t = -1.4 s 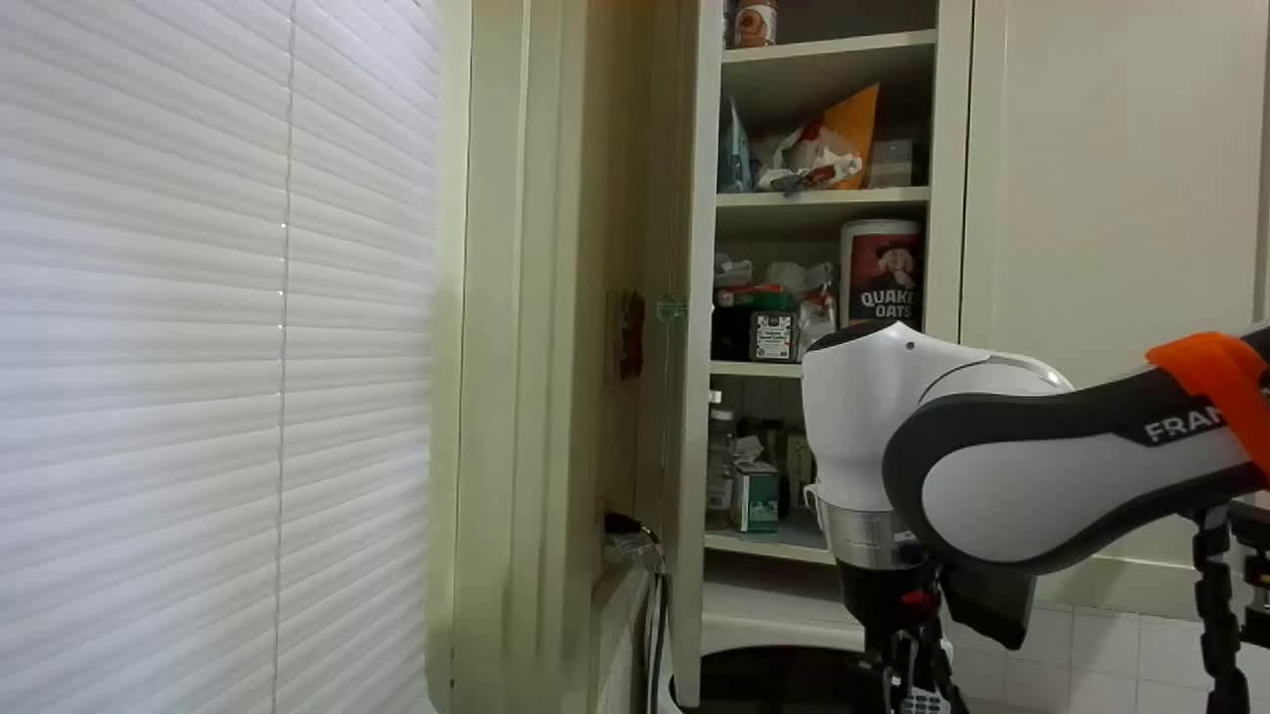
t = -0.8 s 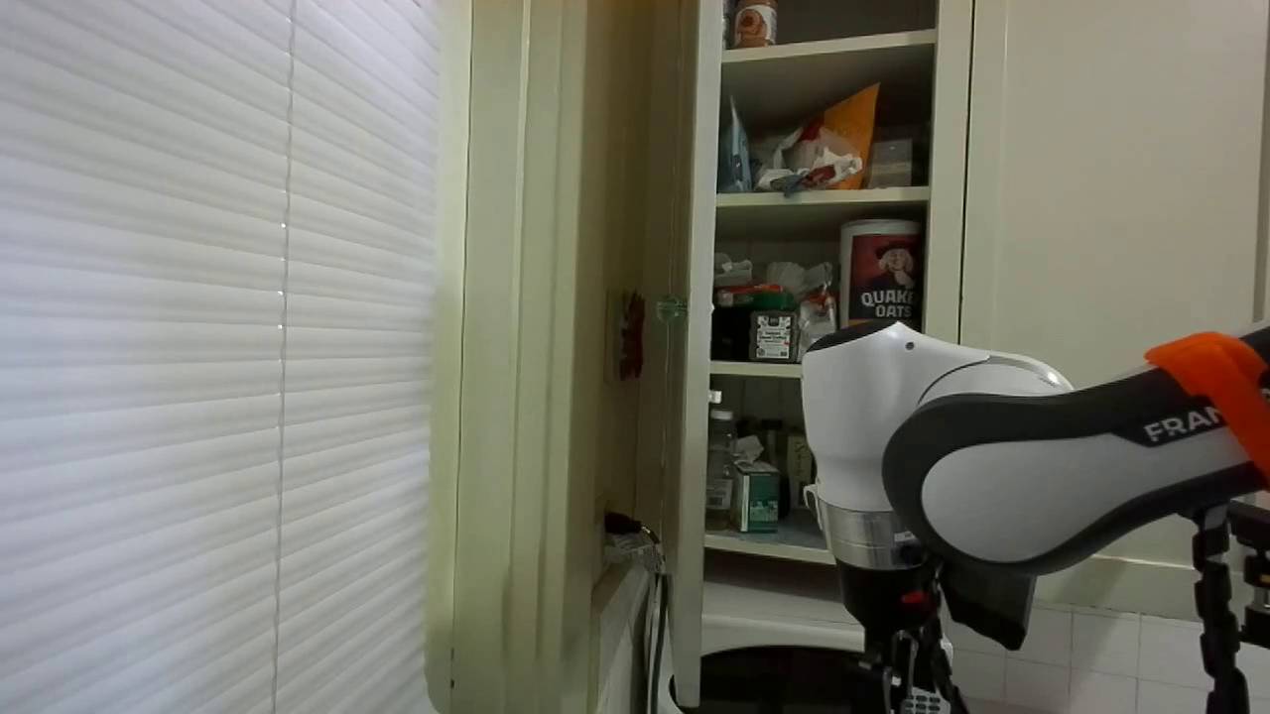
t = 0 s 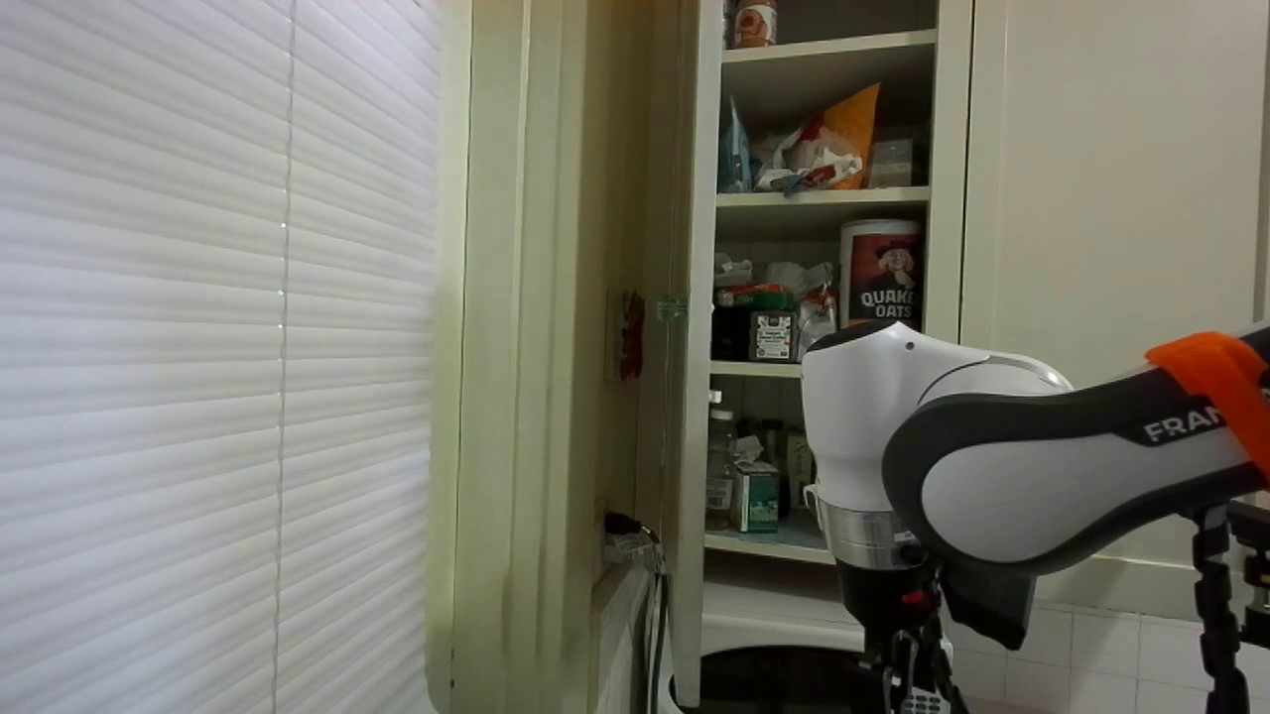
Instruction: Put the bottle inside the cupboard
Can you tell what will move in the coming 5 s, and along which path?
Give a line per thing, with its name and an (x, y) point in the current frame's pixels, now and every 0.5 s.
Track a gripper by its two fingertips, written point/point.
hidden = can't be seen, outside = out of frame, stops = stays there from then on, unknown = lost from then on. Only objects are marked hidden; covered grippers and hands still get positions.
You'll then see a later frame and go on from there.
gripper: (919, 689)/outside (907, 684)/outside (872, 698)/outside (859, 693)/outside (852, 689)/(792, 710) (833, 674)/(771, 680) (849, 667)/(785, 667) (862, 712)/(794, 711) outside stops

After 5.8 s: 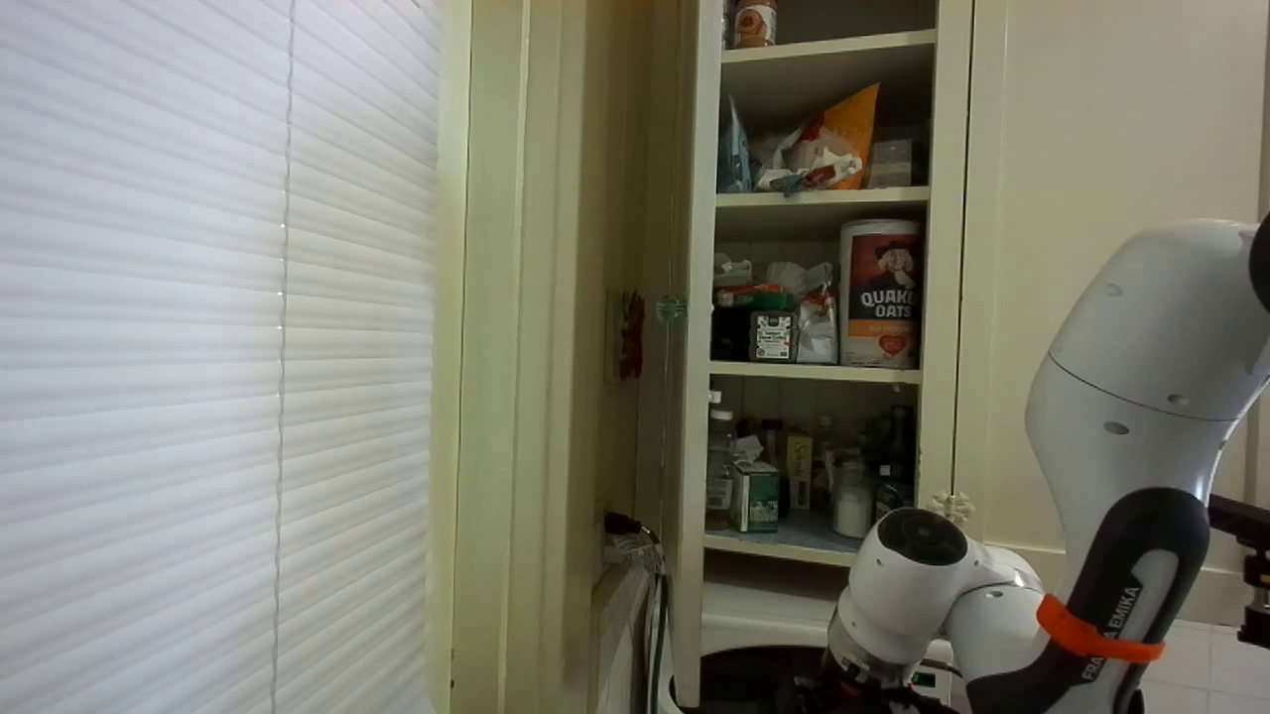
gripper: outside outside outside outside outside outside outside outside outside (833, 712)/(808, 709) (830, 650)/(805, 646)

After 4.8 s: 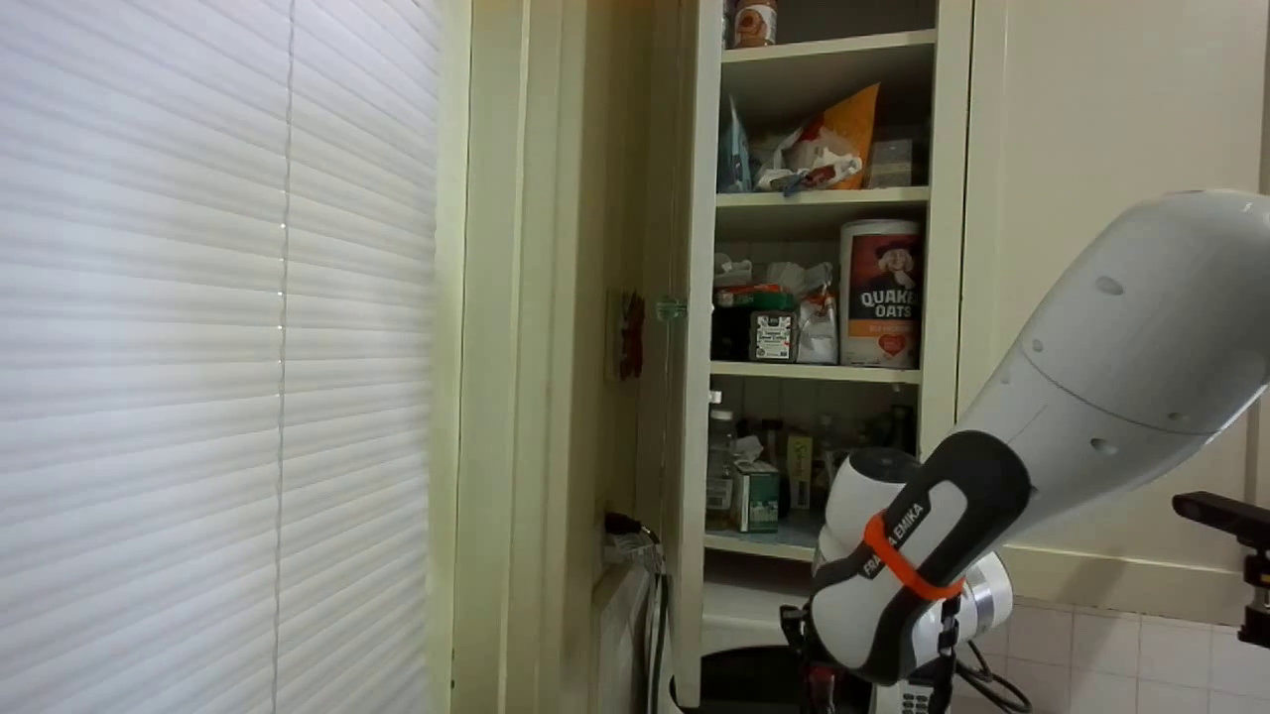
dark bottle with red cap: (823, 708) (833, 641) (842, 573) (848, 518) (842, 509) (837, 505) (831, 500) (826, 496) stops
gripper: (834, 674)/(809, 670) (829, 604)/(803, 599) (859, 515)/(834, 510) (867, 477)/(844, 470) (860, 470)/(839, 463) (856, 469)/(834, 463) (848, 454)/(827, 449) (841, 458)/(822, 453) (843, 455)/(812, 448) (856, 452)/(804, 440) (877, 463)/(818, 463)

